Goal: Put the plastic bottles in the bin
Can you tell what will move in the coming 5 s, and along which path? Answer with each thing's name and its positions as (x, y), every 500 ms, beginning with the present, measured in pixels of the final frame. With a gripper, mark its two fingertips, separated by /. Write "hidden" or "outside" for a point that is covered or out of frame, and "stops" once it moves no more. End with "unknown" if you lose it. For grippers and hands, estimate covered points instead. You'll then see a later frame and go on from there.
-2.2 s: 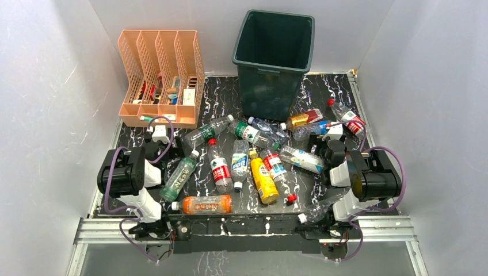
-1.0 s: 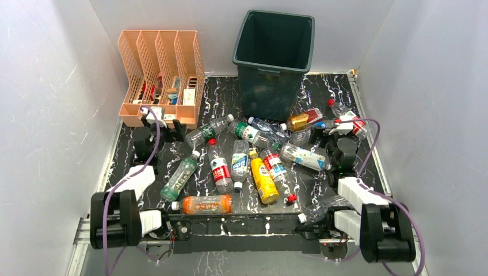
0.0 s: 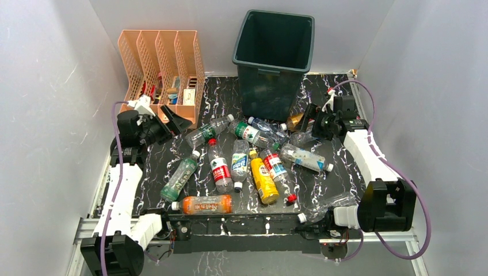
clear bottle with pale blue label: (306, 159) (306, 159) (304, 157) (304, 164) (306, 163) (302, 165) (298, 168) (292, 126) (284, 71) (282, 36) (272, 55)
robot's left gripper: (176, 130)/(190, 121) (190, 153)/(201, 145) (191, 152)/(204, 144) (193, 153)/(206, 146) (195, 153)/(208, 146) (195, 152)/(209, 146) (194, 153)/(208, 147) stops
robot's right gripper: (295, 128)/(312, 134) (289, 149)/(309, 150) (286, 144)/(307, 144) (287, 151)/(307, 150) (288, 156)/(309, 155) (287, 161)/(307, 159) (288, 153)/(303, 152) (280, 95)/(296, 95) (272, 37)/(287, 38) outside (281, 20)/(298, 25)

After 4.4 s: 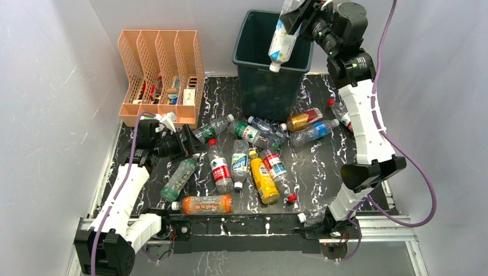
clear bottle with pale blue label: (284, 33) (274, 51) (267, 64) hidden hidden hidden hidden hidden hidden hidden hidden
red-capped bottle with red and blue label: (278, 173) (278, 173) (278, 173) (278, 173) (278, 173) (278, 173) (277, 175) (276, 177) (276, 173) (271, 150) (265, 122)
robot's right gripper: (282, 16)/(298, 19) outside/(306, 2) (280, 23)/(299, 28) (297, 35)/(319, 41) (298, 106)/(319, 110) (288, 142)/(307, 144) (273, 156)/(292, 155) (266, 167)/(284, 165) (267, 168)/(282, 165) (267, 158)/(282, 156) (260, 128)/(276, 126)

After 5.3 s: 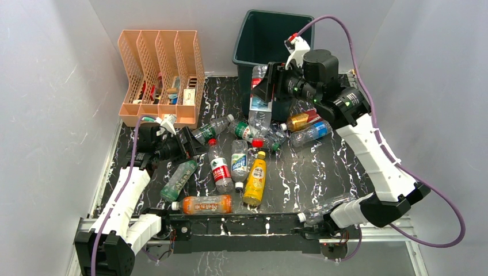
red-capped bottle with red and blue label: (261, 104) (267, 62) hidden hidden hidden hidden hidden hidden hidden hidden hidden
green tea bottle: (179, 177) (179, 177) (179, 177) (179, 177) (179, 177) (179, 177) (179, 177) (178, 178) (170, 174) stops
robot's right gripper: (252, 90)/(268, 87) (258, 49)/(275, 48) (287, 11)/(304, 15) (293, 11)/(313, 17) (298, 36)/(320, 40) (289, 105)/(308, 109) (274, 129)/(291, 132) (264, 136)/(282, 137) (258, 132)/(276, 133) (256, 131)/(273, 132) (249, 145)/(266, 144)

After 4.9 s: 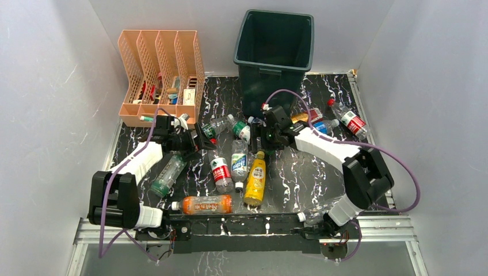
yellow bottle: (256, 180) (256, 180) (255, 180) (256, 179) (257, 178) (257, 172) (255, 164) (245, 151) (235, 124) (246, 61) (288, 20)
green tea bottle: (169, 173) (171, 175) (176, 177) stops
robot's right gripper: (250, 149)/(267, 149) (248, 164)/(267, 164) (248, 176)/(266, 177) (249, 179)/(262, 180) (250, 178)/(264, 177) (250, 171)/(264, 169) (246, 165)/(260, 163) (238, 156)/(251, 153) (224, 119)/(237, 113) (253, 40)/(268, 40) (292, 11)/(307, 14)

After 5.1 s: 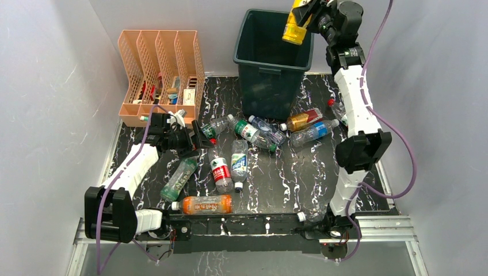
yellow bottle: (300, 13) (287, 50) hidden hidden hidden hidden hidden hidden hidden hidden hidden
green tea bottle: (179, 178) (179, 178) (179, 178) (179, 178) (179, 178) (178, 177) (177, 177) (174, 176) (169, 174) (163, 171) (163, 171)
robot's left gripper: (199, 153)/(213, 146) (199, 153)/(213, 146) (200, 153)/(214, 145) (200, 153)/(214, 146) (200, 153)/(214, 146) (201, 154)/(215, 146) (201, 157)/(215, 149) (202, 160)/(215, 150) (202, 162)/(216, 153) stops
robot's right gripper: (294, 10)/(307, 13) (285, 35)/(303, 40) (291, 63)/(309, 67) (286, 95)/(304, 99) (266, 130)/(283, 133) (249, 145)/(266, 146) (239, 150)/(256, 150) (233, 149)/(250, 149) stops

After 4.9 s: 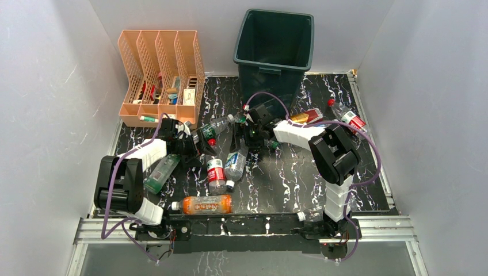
clear bottle with blue and green label: (236, 162) (238, 165) (240, 170) (241, 179) (241, 166) (253, 119) (266, 72) (277, 38) (280, 50) (282, 66) hidden
orange bottle: (204, 204) (204, 204) (204, 205) (203, 212) stops
robot's right gripper: (231, 150)/(247, 150) (232, 152)/(248, 152) (235, 160)/(252, 160) (235, 168)/(252, 167) (230, 149)/(247, 147) (233, 107)/(251, 105) (257, 50)/(276, 51) (293, 3)/(312, 7) (283, 22)/(302, 26) (254, 36)/(272, 33) (230, 108)/(245, 103)

